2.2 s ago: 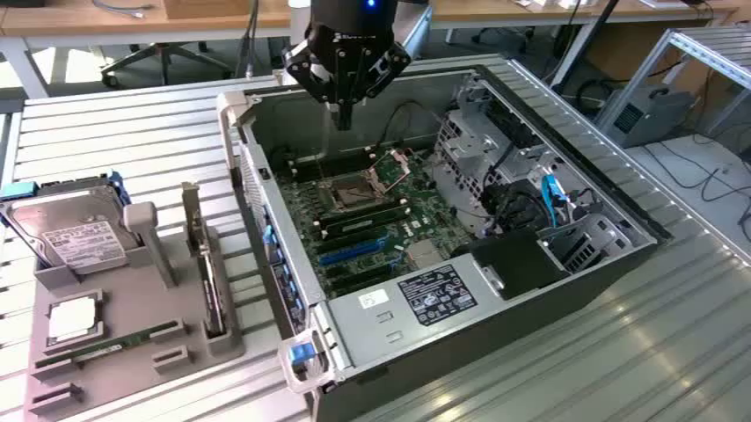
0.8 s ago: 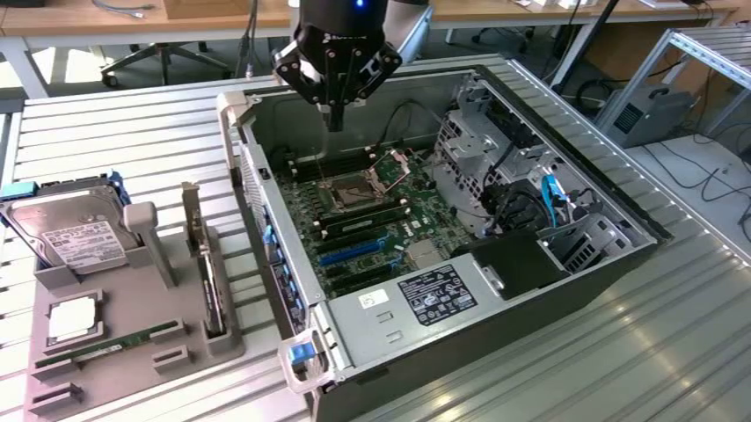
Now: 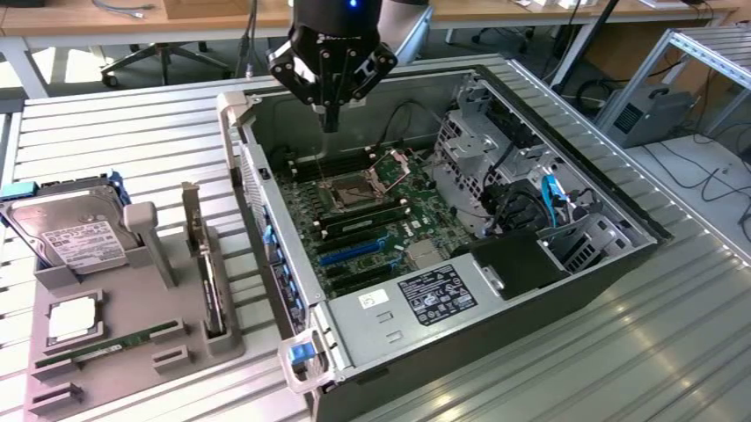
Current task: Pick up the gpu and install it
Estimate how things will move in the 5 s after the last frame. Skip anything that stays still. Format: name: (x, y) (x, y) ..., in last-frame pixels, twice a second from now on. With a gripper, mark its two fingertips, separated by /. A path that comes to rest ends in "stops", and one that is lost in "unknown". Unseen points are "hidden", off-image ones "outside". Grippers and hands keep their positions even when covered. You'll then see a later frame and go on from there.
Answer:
gripper: (330, 126)/(329, 126) (328, 126)/(328, 126) (327, 126)/(327, 126) (325, 126)/(325, 126) (323, 127)/(323, 127) (321, 127)/(321, 127) (320, 127)/(319, 127) stops

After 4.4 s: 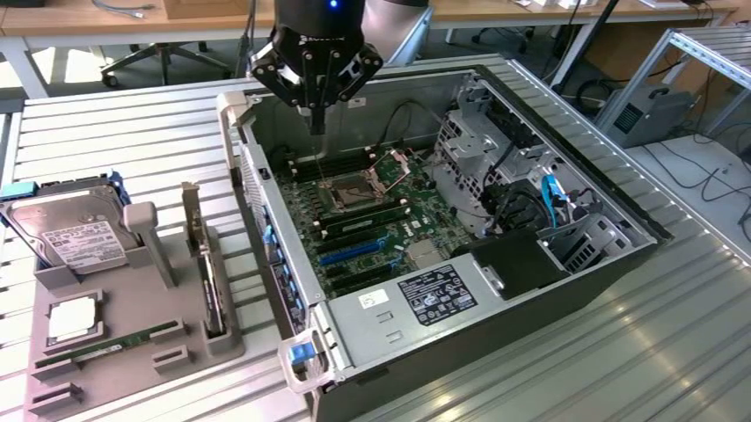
gripper: (316, 128)/(316, 128) (315, 128)/(315, 128) (314, 128)/(313, 128) (312, 129)/(311, 129) (309, 129)/(309, 129) (308, 129)/(307, 129) (306, 130)/(306, 130) (305, 130)/(304, 130) stops

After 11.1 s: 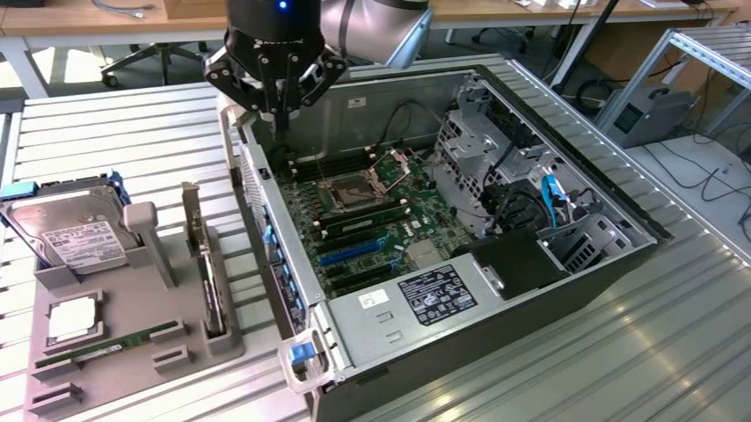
gripper: (282, 133)/(282, 134) (280, 134)/(280, 134) (278, 134)/(278, 134) (276, 134)/(276, 135) (275, 135)/(274, 135) (273, 135)/(272, 135) (270, 135)/(270, 136) (268, 136)/(268, 136) (265, 136)/(264, 136) stops

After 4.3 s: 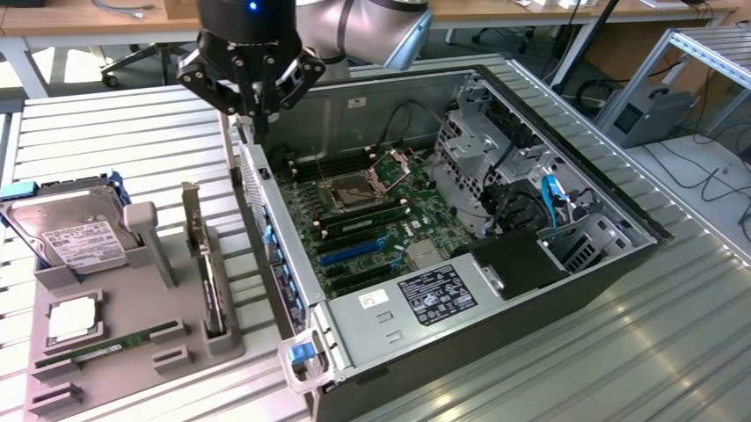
gripper: (263, 137)/(262, 137) (261, 137)/(260, 137) (258, 137)/(258, 138) (256, 138)/(256, 138) (254, 138)/(254, 138) (252, 139)/(251, 139) (250, 139)/(249, 139) (247, 139)/(246, 139) (244, 140)/(243, 140) stops

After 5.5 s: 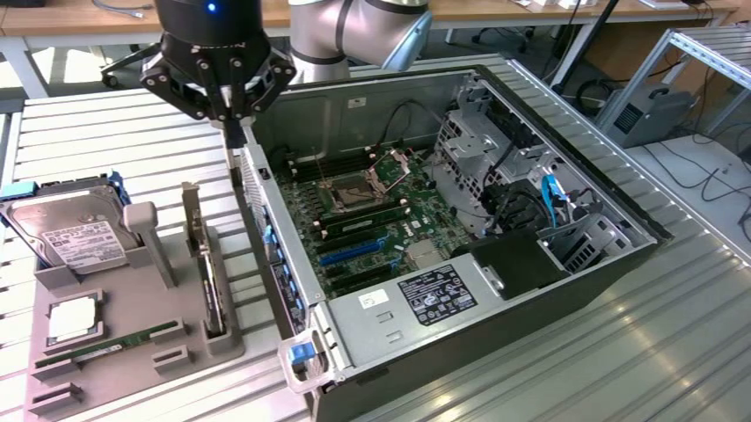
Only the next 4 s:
gripper: (236, 141)/(236, 141) (234, 141)/(234, 142) (232, 142)/(231, 142) (229, 142)/(228, 142) (227, 143)/(226, 143) (225, 143)/(224, 143) (223, 143)/(222, 143) stops

